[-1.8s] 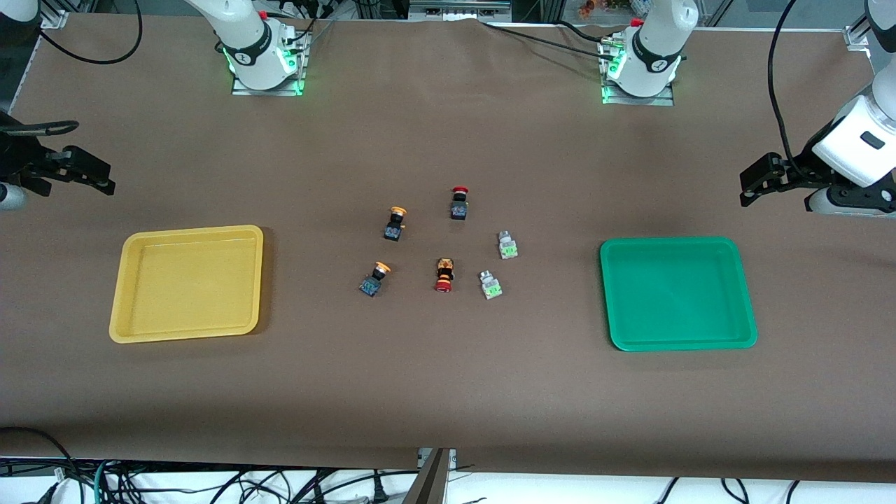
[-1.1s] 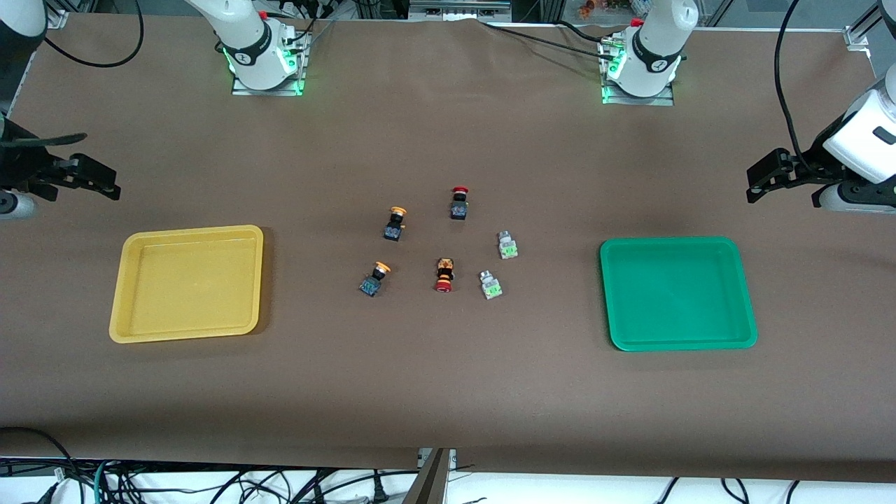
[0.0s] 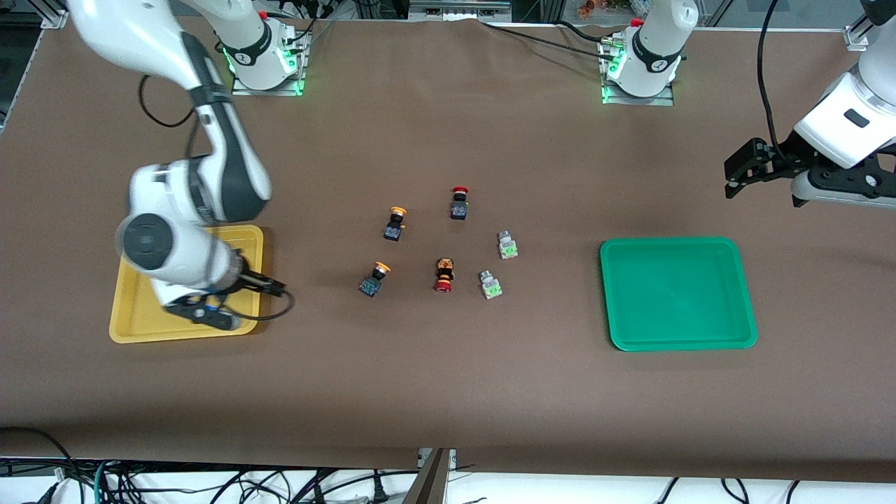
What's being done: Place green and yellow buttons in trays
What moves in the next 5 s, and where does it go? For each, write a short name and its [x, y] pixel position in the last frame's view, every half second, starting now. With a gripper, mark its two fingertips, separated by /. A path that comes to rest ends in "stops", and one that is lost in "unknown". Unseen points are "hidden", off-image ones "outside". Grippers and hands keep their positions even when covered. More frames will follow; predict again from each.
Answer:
yellow-capped button: [374, 279] [374, 279] [374, 279] [374, 279] [290, 288] [246, 285] [206, 282] [166, 279] hidden hidden [161, 279]
robot's left gripper: [729, 193]/[790, 201] [697, 188]/[756, 199] [665, 209]/[716, 220] [634, 244]/[677, 255] [622, 238]/[663, 247] [528, 237]/[568, 229] [487, 248]/[521, 237] [493, 253]/[526, 241] [496, 253]/[525, 244] [508, 256]/[524, 252] [585, 283]/[604, 282]
robot's right gripper: [235, 277]/[275, 290] [339, 270]/[371, 290] [353, 276]/[383, 295] [366, 277]/[384, 288] [288, 289]/[304, 295] [183, 287]/[201, 290] [140, 280]/[157, 281] [145, 278]/[165, 278] [148, 282]/[188, 282] [241, 270]/[280, 276] [340, 252]/[375, 264]

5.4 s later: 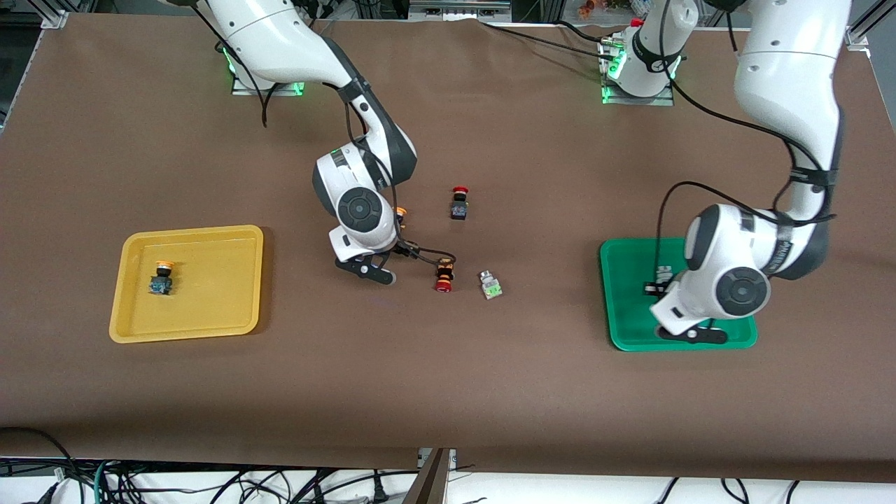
yellow-capped button: [395, 224] hidden hidden [304, 267] [259, 272] [214, 277] stops
green and white button: [490, 284] [490, 284] [490, 284] [490, 284] hidden hidden hidden [579, 290] [640, 296] [650, 301] [643, 301]
robot's left gripper: [654, 290]/[672, 291] [667, 295]/[692, 298] [643, 290]/[683, 295] [523, 287]/[559, 280] [481, 292]/[513, 280] [465, 289]/[495, 277] [487, 295]/[503, 291] [575, 298]/[594, 298] [638, 296]/[656, 298] [637, 301]/[657, 304] [650, 307]/[691, 313]
robot's right gripper: [372, 240]/[406, 252] [374, 230]/[406, 241] [385, 235]/[400, 240] [296, 281]/[312, 285] [221, 286]/[238, 287] [195, 287]/[221, 289] [160, 289]/[203, 292] [117, 266]/[166, 266] [88, 193]/[143, 188] [58, 168]/[116, 164] [59, 170]/[115, 167]

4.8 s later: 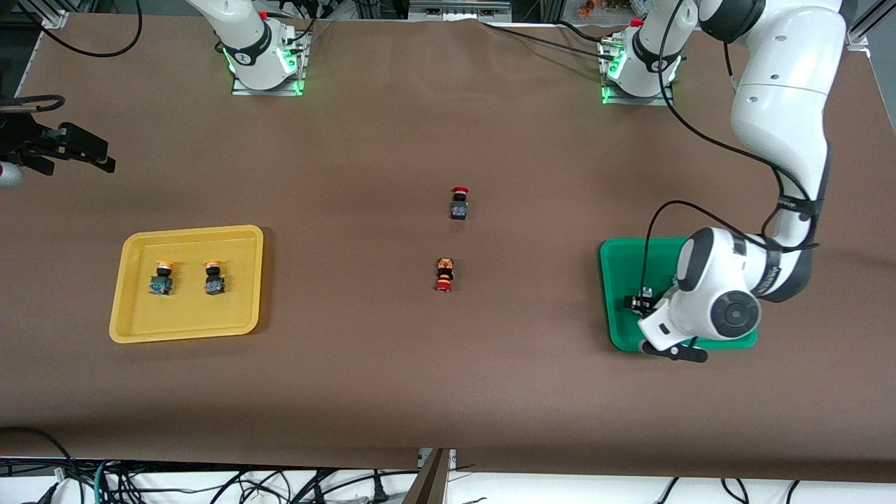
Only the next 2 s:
robot's left gripper: [632, 304]/[664, 309] [676, 284]/[722, 291] [725, 207]/[782, 214] [740, 192]/[797, 195] [742, 182]/[797, 182]
robot's right gripper: [55, 170]/[112, 168] [62, 170]/[120, 166] [70, 170]/[128, 166] stops

